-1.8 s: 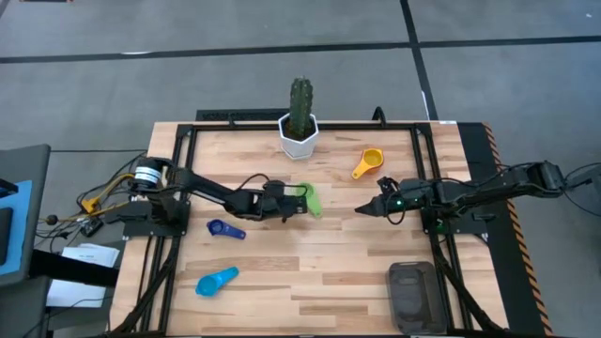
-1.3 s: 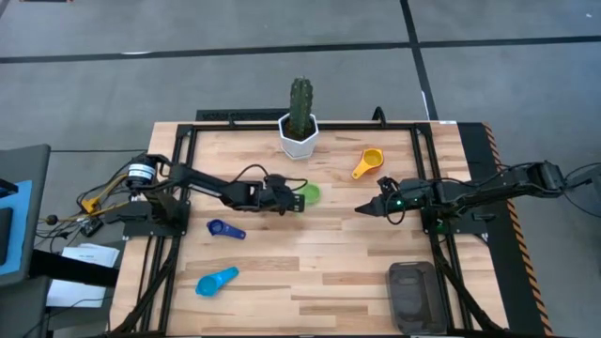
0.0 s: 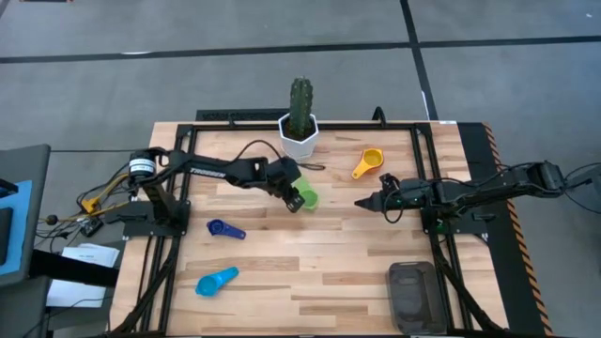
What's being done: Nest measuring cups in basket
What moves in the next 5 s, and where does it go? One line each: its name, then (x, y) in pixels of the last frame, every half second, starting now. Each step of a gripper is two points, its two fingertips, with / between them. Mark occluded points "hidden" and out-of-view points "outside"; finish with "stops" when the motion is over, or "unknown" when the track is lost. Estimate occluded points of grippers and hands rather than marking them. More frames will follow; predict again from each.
green measuring cup: (306, 193) (307, 193) (307, 194) (307, 195) (307, 196) (307, 198) (304, 203) (298, 203) (296, 199) (290, 197) (288, 197)
robot's left gripper: (297, 191)/(300, 196) (297, 184)/(301, 189) (302, 167)/(305, 172) (300, 182)/(304, 186) (295, 187)/(306, 194) (300, 194)/(303, 197) (301, 197)/(301, 197) (293, 195)/(292, 195) (293, 190)/(293, 190) (289, 185)/(289, 185) (288, 188)/(288, 188)
robot's right gripper: (354, 203)/(356, 203) (354, 202)/(356, 202) (353, 198)/(355, 198) (353, 196)/(355, 196) (353, 200)/(354, 201) (353, 200)/(354, 201) (352, 200)/(353, 200) (349, 191)/(350, 186) (324, 186)/(325, 178) (304, 191)/(305, 185) (297, 201)/(298, 195)

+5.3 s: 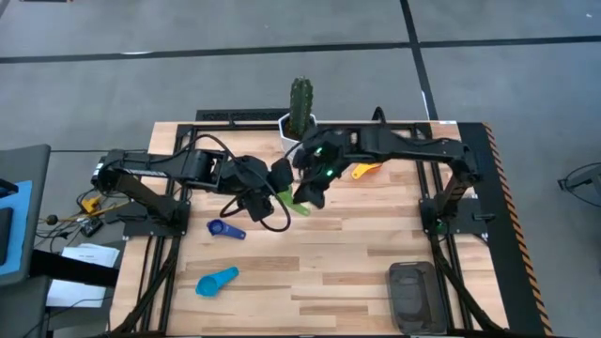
green measuring cup: (288, 197) (285, 202) (285, 199) (285, 196) (292, 177) (301, 155) (309, 132) (311, 129) (312, 126) (317, 126) (334, 142)
robot's left gripper: (288, 188)/(288, 188) (284, 192)/(284, 192) (285, 189)/(285, 189) (285, 187)/(285, 187) (266, 137)/(269, 149) (270, 133)/(276, 145) (305, 136)/(306, 144) (307, 137)/(307, 138) (319, 136)/(319, 141) (317, 136)/(317, 137) (329, 152)/(329, 152)
robot's right gripper: (294, 205)/(295, 199) (296, 211)/(296, 205) (300, 213)/(299, 209) (297, 208)/(297, 208) (293, 177)/(293, 177) (296, 162)/(296, 162) (307, 159)/(307, 159) (309, 150)/(309, 150) (310, 148)/(310, 148) (310, 158)/(312, 152) (361, 190)/(367, 183)

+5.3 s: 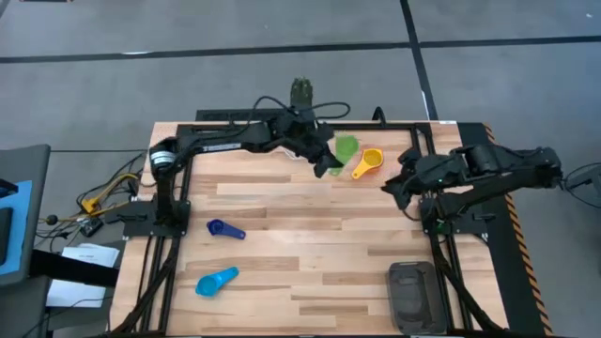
green measuring cup: (345, 152) (355, 158) (361, 161) (364, 163) (365, 161) (370, 161) (379, 164) (380, 165) (376, 164) (371, 163) (368, 163)
robot's left gripper: (343, 163)/(343, 163) (352, 173)/(352, 173) (359, 173)/(359, 173) (361, 175)/(361, 175) (365, 167)/(365, 167) (365, 168)/(365, 168) (363, 171)/(363, 172) (355, 179)/(355, 182) (334, 154)/(334, 159) (305, 136)/(307, 141) (306, 122)/(308, 127)
robot's right gripper: (381, 189)/(386, 183) (380, 175)/(385, 172) (372, 165)/(378, 164) (371, 152)/(380, 148) (373, 154)/(383, 150) (375, 151)/(378, 150) (381, 154)/(382, 154) (390, 153)/(391, 153) (384, 156)/(385, 156) (378, 159)/(378, 159) (376, 159)/(379, 159)

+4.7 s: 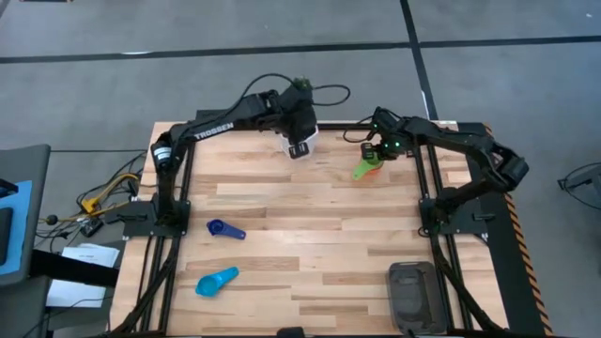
robot's left gripper: (305, 130)/(307, 135) (305, 120)/(307, 125) (302, 118)/(303, 123) (304, 118)/(305, 124) (301, 119)/(302, 124) (301, 119)/(302, 124) (292, 118)/(294, 123) (284, 155)/(287, 159) (261, 204)/(265, 206) (215, 248)/(222, 253) (193, 270)/(200, 274)
robot's right gripper: (378, 158)/(378, 158) (375, 159)/(380, 159) (375, 153)/(385, 153) (349, 153)/(355, 151) (344, 172)/(348, 170) (349, 169)/(353, 167) (335, 158)/(338, 156) (328, 193)/(330, 190) (326, 208)/(327, 204) (323, 200)/(324, 196) (319, 190)/(320, 187)

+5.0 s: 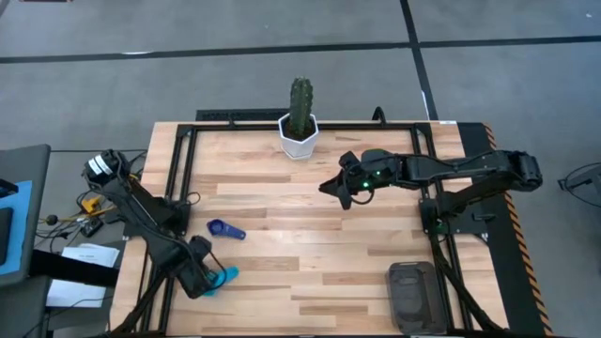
light blue measuring cup: (215, 282) (215, 282) (215, 282) (215, 282) (216, 282) (219, 282) (224, 282) (235, 275) (257, 254) (278, 234) (281, 230)
robot's left gripper: (193, 270)/(200, 274) (194, 277)/(200, 282) (198, 270)/(203, 275) (196, 278)/(201, 283) (200, 284)/(205, 289) (204, 281)/(209, 285) (209, 282)/(209, 283) (236, 268)/(236, 268) (273, 224)/(273, 224) (288, 212)/(288, 212) (286, 213)/(286, 213)
robot's right gripper: (319, 190)/(320, 187) (318, 186)/(320, 183) (314, 190)/(316, 188) (300, 209)/(301, 206) (300, 211)/(301, 208) (300, 210)/(301, 208) (300, 210)/(302, 208) (300, 222)/(300, 220) (300, 234)/(300, 230) (286, 231)/(287, 228) (285, 232)/(287, 230)

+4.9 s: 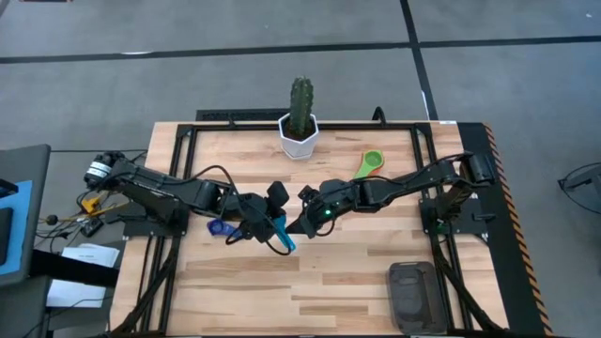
light blue measuring cup: (281, 231) (283, 224) (285, 223) (290, 196) (296, 172) (305, 156) (307, 150) stops
robot's left gripper: (286, 213)/(286, 213) (287, 209)/(287, 209) (287, 208)/(287, 208) (281, 171)/(283, 182) (271, 164)/(274, 171) (291, 167)/(292, 172) (304, 166)/(303, 171) stops
robot's right gripper: (285, 233)/(287, 230) (286, 235)/(288, 232) (288, 232)/(288, 231) (282, 205)/(282, 205) (299, 183)/(299, 183) (307, 173)/(307, 173) (308, 169)/(308, 169) stops

